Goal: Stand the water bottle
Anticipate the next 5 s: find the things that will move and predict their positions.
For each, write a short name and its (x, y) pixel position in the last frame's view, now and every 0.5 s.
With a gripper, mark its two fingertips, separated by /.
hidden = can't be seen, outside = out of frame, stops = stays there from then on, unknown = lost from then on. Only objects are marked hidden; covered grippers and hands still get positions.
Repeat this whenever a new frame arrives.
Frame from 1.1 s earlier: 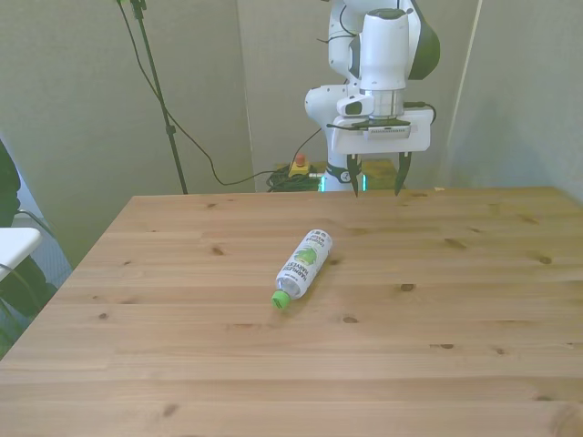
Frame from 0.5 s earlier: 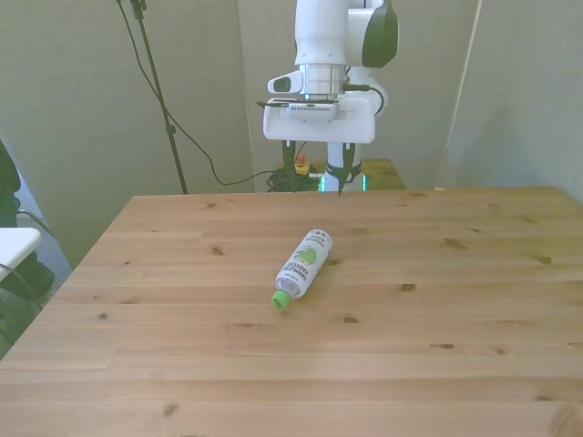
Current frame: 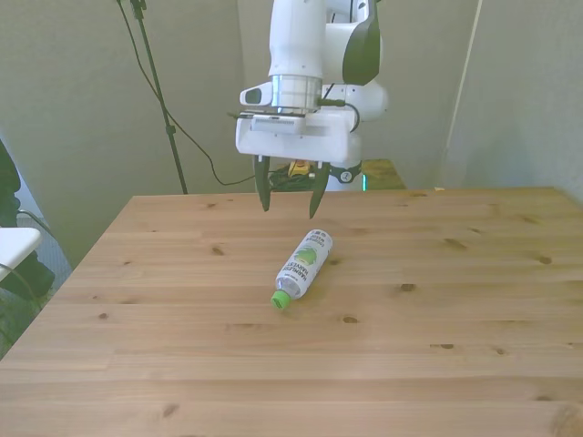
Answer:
water bottle with green cap: (303, 266) (303, 266) (303, 266) (303, 266) (302, 265) (300, 263) (284, 272) (262, 284) (281, 301) (303, 320) (301, 320)
white robot gripper with dark fingers: (266, 211)/(311, 218) (249, 268)/(293, 280) (254, 284)/(297, 298) (259, 297)/(299, 310) (267, 297)/(290, 306) (266, 288)/(282, 296) (242, 267)/(258, 275) (222, 248)/(239, 261) (251, 256)/(270, 270) (283, 274)/(302, 289) (276, 271)/(297, 286)

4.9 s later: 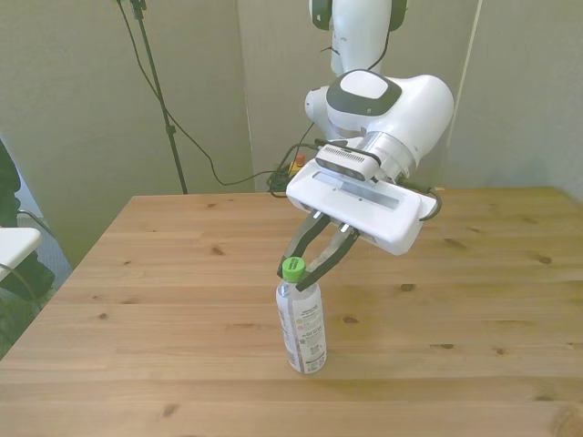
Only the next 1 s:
white robot gripper with dark fingers: (280, 275)/(299, 290) (264, 255)/(290, 273) (283, 212)/(330, 227)

